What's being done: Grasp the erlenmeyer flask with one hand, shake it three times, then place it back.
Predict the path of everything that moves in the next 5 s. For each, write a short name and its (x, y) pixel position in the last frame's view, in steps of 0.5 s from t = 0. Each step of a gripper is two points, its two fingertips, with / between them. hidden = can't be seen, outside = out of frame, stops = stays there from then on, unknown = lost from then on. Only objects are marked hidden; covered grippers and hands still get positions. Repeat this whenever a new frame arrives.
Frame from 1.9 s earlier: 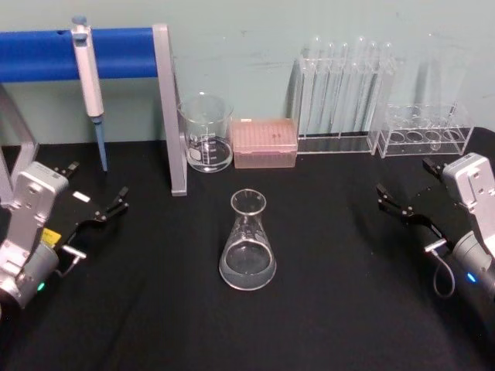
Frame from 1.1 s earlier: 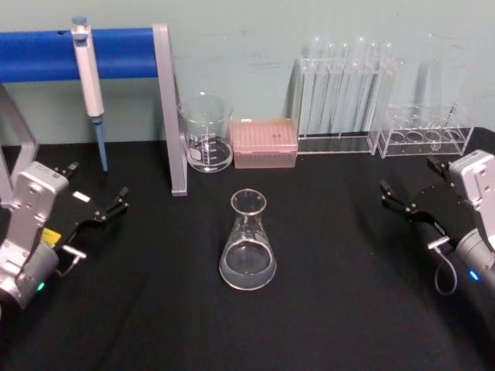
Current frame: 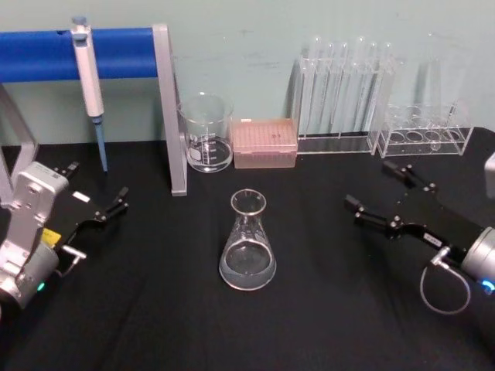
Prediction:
robot's right gripper: (352, 200)/(388, 168) (313, 224)/(341, 184) (287, 236)/(310, 193) (267, 239)/(286, 197) (253, 239)/(272, 198) (245, 238)/(263, 198) (237, 237)/(255, 197) (234, 234)/(252, 195) stops

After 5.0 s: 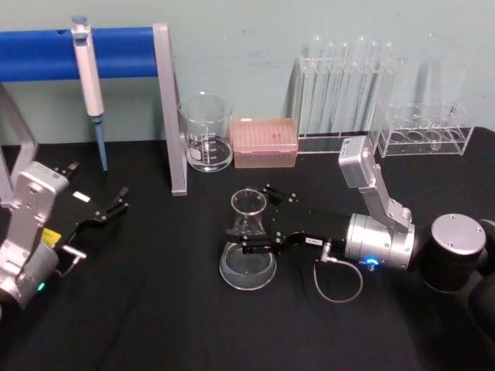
glass erlenmeyer flask: (247, 243) (247, 243) (248, 243) (255, 226) (273, 190) (302, 147) (274, 163) (273, 165) (290, 158) (307, 150) (375, 142)
robot's right gripper: (231, 233)/(249, 193) (232, 228)/(246, 198) (236, 221)/(244, 203) (237, 220)/(245, 202) (262, 162)/(276, 147) (295, 117)/(314, 104) (282, 127)/(300, 113) (216, 163)/(230, 144) (209, 170)/(222, 150) (288, 124)/(306, 110) (385, 106)/(408, 97)

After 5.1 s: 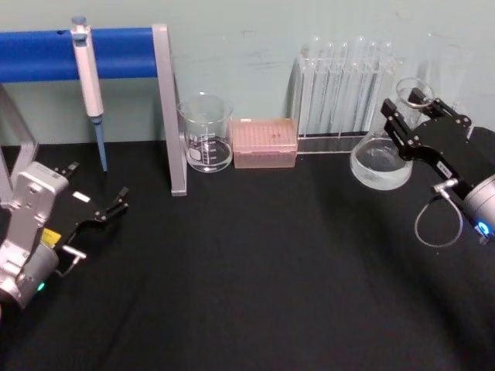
glass erlenmeyer flask: (391, 140) (347, 147) (257, 171) (263, 166) (317, 152) (338, 149) (316, 158) (273, 169) (263, 174) (263, 185) (265, 206)
robot's right gripper: (392, 107)/(415, 98) (342, 114)/(362, 103) (248, 141)/(264, 124) (240, 145)/(255, 128) (314, 114)/(333, 101) (378, 113)/(398, 104) (323, 123)/(342, 112) (261, 140)/(278, 125) (255, 145)/(271, 129) (253, 158)/(268, 142) (253, 179)/(267, 163)

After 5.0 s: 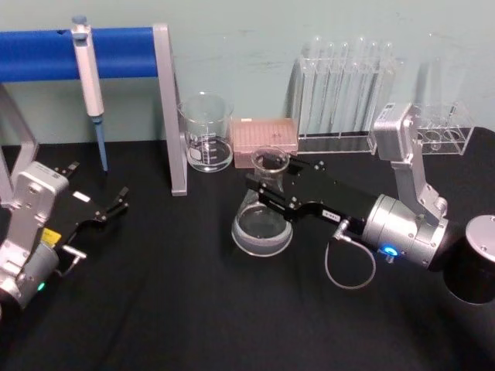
glass erlenmeyer flask: (265, 206) (266, 223) (266, 230) (264, 235) (261, 239) (261, 240) stops
robot's right gripper: (253, 179)/(267, 163) (254, 199)/(267, 183) (253, 206)/(265, 190) (249, 212)/(261, 196) (248, 215)/(260, 199) (248, 218)/(259, 203) (248, 220)/(259, 204) (248, 220)/(260, 204) (243, 228)/(264, 200) (241, 231)/(267, 196) (242, 232)/(267, 196)

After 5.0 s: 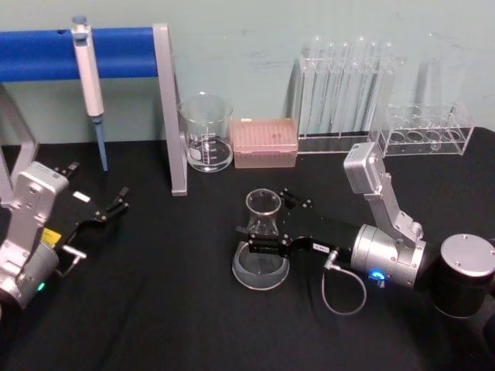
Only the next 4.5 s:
robot's right gripper: (242, 232)/(267, 196) (252, 243)/(276, 205) (292, 236)/(318, 202) (329, 164)/(368, 140) (339, 165)/(383, 148) (334, 196)/(375, 179) stops

